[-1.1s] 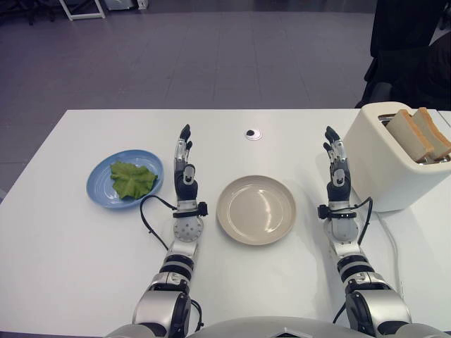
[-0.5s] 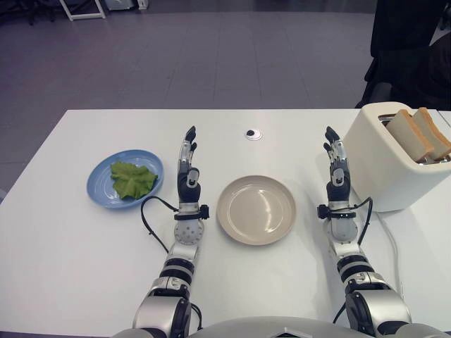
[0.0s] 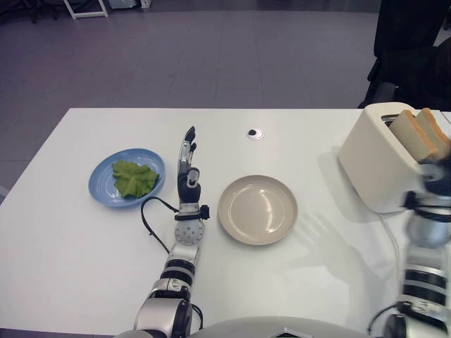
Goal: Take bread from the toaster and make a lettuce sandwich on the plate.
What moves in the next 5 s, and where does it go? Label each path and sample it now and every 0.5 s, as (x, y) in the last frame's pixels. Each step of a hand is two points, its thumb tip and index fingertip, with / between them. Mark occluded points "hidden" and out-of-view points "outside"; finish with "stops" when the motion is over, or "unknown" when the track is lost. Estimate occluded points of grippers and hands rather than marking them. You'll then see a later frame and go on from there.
white bread slice: (426, 139) (426, 139) (425, 136) (435, 94) (275, 182) (254, 214) stops
green lettuce leaf: (133, 180) (133, 180) (133, 180) (133, 180) (133, 180) (133, 180) (133, 180) (133, 180) (135, 174) (210, 184) (238, 196)
left robot hand: (194, 170)/(193, 127) (195, 169)/(191, 128) (193, 170)/(190, 128) (192, 171)/(189, 129) (196, 168)/(194, 127) (206, 167)/(207, 125) (175, 168)/(146, 108) (144, 183)/(115, 161) (133, 178)/(122, 164) (200, 186)/(200, 172) (228, 200)/(231, 174)
right robot hand: (427, 165)/(449, 134) (437, 148)/(450, 132) (431, 139)/(447, 131) outside (296, 174)/(300, 162) (269, 206)/(263, 189) (302, 182)/(284, 142) (301, 195)/(287, 155) (300, 196)/(287, 156) (314, 187)/(301, 143) (352, 174)/(356, 135)

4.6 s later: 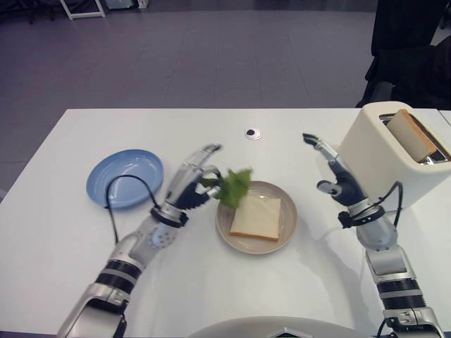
white bread slice: (256, 216) (256, 216) (256, 216) (256, 216) (256, 216) (256, 216) (256, 216) (256, 216) (256, 216) (257, 199) (259, 177)
white bread slice: (406, 141) (406, 141) (406, 141) (413, 129) (323, 147) (267, 192) (260, 206) (258, 205) (256, 207) (258, 189) (260, 167)
green lettuce leaf: (229, 187) (240, 198) (251, 208) (254, 211) (254, 211) (254, 211) (254, 211) (254, 211) (254, 211) (255, 193) (258, 171)
beige plate: (256, 217) (257, 217) (257, 216) (257, 216) (257, 216) (257, 216) (257, 216) (257, 216) (257, 216) (259, 198) (261, 175)
left robot hand: (218, 188)/(219, 174) (231, 203)/(234, 175) (245, 219)/(248, 175) (242, 218)/(244, 172) (209, 199)/(199, 135) (226, 234)/(230, 167) (248, 264)/(263, 216) (252, 249)/(259, 226) (258, 288)/(262, 281) (233, 251)/(238, 229) (200, 192)/(207, 147)
right robot hand: (318, 185)/(304, 139) (361, 171)/(368, 133) (404, 158)/(433, 127) (420, 136)/(439, 119) (341, 146)/(350, 133) (282, 181)/(285, 169) (270, 192)/(274, 181) (317, 178)/(304, 137) (298, 278)/(290, 265) (303, 249)/(297, 229) (321, 181)/(312, 140)

